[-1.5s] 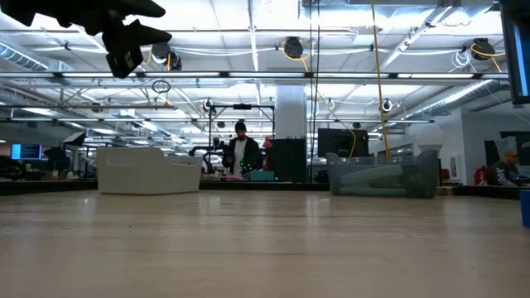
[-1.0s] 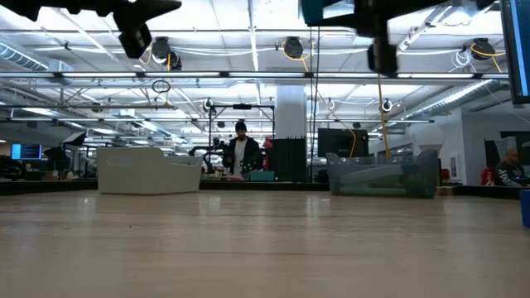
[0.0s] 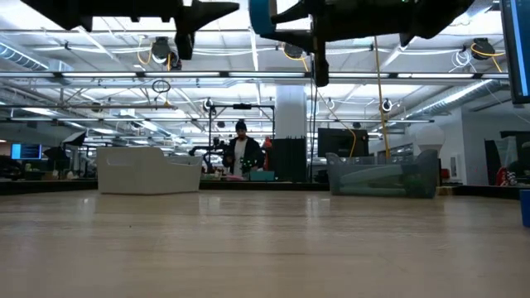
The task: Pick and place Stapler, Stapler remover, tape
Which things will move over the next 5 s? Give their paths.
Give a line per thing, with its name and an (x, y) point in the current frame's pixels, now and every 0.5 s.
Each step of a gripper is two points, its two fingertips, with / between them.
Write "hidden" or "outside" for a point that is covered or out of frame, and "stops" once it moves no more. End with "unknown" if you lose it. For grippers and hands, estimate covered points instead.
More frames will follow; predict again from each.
light blue tape roll: (263, 11) (262, 10) (261, 9) (260, 9) (258, 12) (255, 16) (232, 50) (204, 92) (175, 133) (176, 153) (180, 165)
robot's left gripper: (238, 4)/outside (253, 5)/outside outside outside (267, 3)/outside outside (233, 85)/(234, 81) (184, 122)/(185, 121) (176, 138)/(177, 138) (182, 152)/(184, 151) (184, 166)/(185, 166)
robot's right gripper: (263, 26)/(263, 31) (259, 23)/(260, 28) (259, 19)/(259, 24) (260, 25)/(260, 30) (260, 25)/(260, 31) (263, 13)/(263, 26) outside/(288, 18) outside/(289, 3) stops

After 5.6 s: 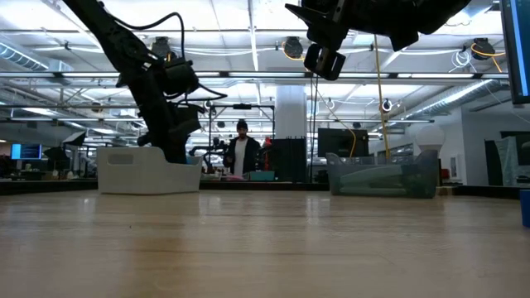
dark blue tape roll: (528, 209) (528, 209) (528, 209) (528, 209) (528, 209) (528, 209) (528, 209) (528, 209) (526, 209) (465, 155) (390, 88)
robot's left gripper: (183, 170)/(187, 169) (183, 169)/(188, 169) (182, 152)/(193, 149) (177, 88)/(183, 73) (166, 27)/(162, 2) (157, 22)/outside (157, 23)/outside (157, 24)/outside (157, 24)/outside (157, 24)/outside (162, 34)/(155, 3)
robot's right gripper: outside/(290, 2) outside/(290, 2) outside/(290, 2) outside (495, 18)/(505, 58) outside outside outside outside outside (459, 136)/(461, 140)

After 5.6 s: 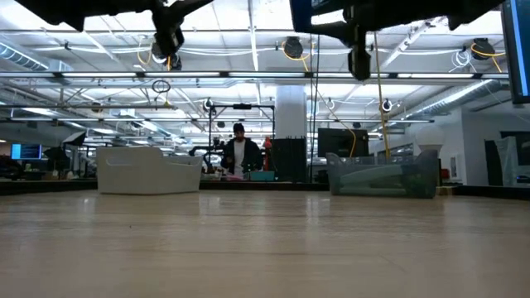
dark blue tape roll: (301, 8) (274, 9) (261, 11) (256, 12) (253, 10) (252, 10) (241, 21) (228, 35) (215, 49) (188, 93) (157, 144)
robot's left gripper: outside (237, 2)/outside (242, 11)/outside (242, 15)/outside (244, 3)/outside (250, 2)/outside outside outside (226, 21)/(226, 17) (174, 90)/(175, 88) (163, 137)/(164, 136)
robot's right gripper: (297, 23)/(297, 28) (270, 24)/(270, 28) (260, 22)/(261, 26) (256, 27)/(256, 31) (252, 26)/(253, 30) (252, 24)/(253, 28) (252, 22)/(253, 28) (250, 5)/(251, 25) outside/(262, 15) outside outside

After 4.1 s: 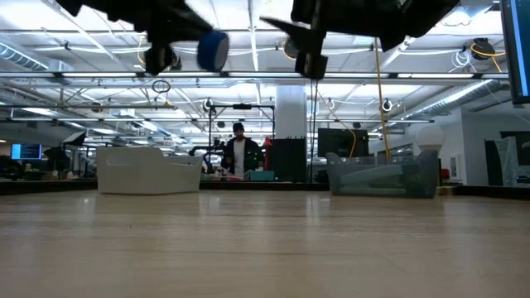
dark blue tape roll: (213, 51) (182, 103) (157, 147) (161, 161) (161, 165) hidden hidden hidden hidden hidden hidden
robot's left gripper: (216, 31)/(216, 28) (168, 105)/(169, 103) (162, 144)/(163, 143) (166, 162)/(167, 161) (163, 163)/(169, 161) (166, 136)/(176, 127) (161, 65)/(164, 48) (156, 51)/(158, 31) (158, 46)/(159, 26) stops
robot's right gripper: outside/(264, 14) outside outside outside/(293, 7) outside/(293, 6) outside/(309, 8) outside/(384, 25) outside outside outside outside

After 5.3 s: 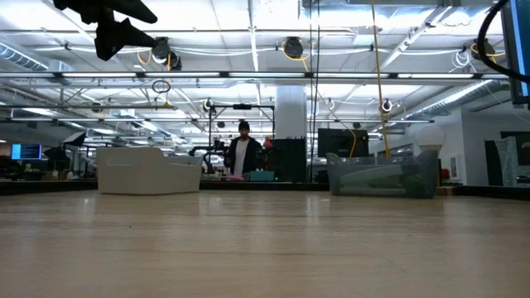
metal staple remover: hidden hidden hidden hidden hidden (474, 98) (395, 36) (317, 3) (280, 2) (272, 6) (259, 12)
robot's left gripper: (158, 44)/(159, 23) (159, 44)/(160, 24) (159, 44)/(160, 24) (159, 44)/(159, 24) (159, 44)/(159, 24) (159, 44)/(160, 23) (198, 16)/outside (241, 1)/outside outside outside (249, 1)/outside
robot's right gripper: outside outside outside outside outside outside (402, 14)/(402, 14) outside (292, 0)/(292, 0) (286, 12)/(286, 12) (271, 17)/(271, 17)

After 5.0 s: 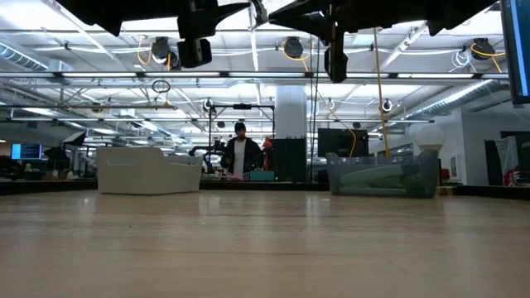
metal staple remover: (259, 12) (260, 12) (261, 12) (260, 15) (238, 33) (205, 53) hidden hidden hidden hidden hidden
robot's left gripper: (249, 1)/outside (248, 3)/outside outside outside (238, 18)/(238, 18) (120, 36)/(120, 35) outside outside outside outside outside
robot's right gripper: (271, 17)/(271, 17) (273, 19)/(273, 19) (273, 18)/(273, 18) (274, 16)/(274, 16) (299, 6)/(299, 27) outside/(313, 22) outside/(312, 21) (309, 2)/(307, 25) (302, 10)/(301, 32) stops

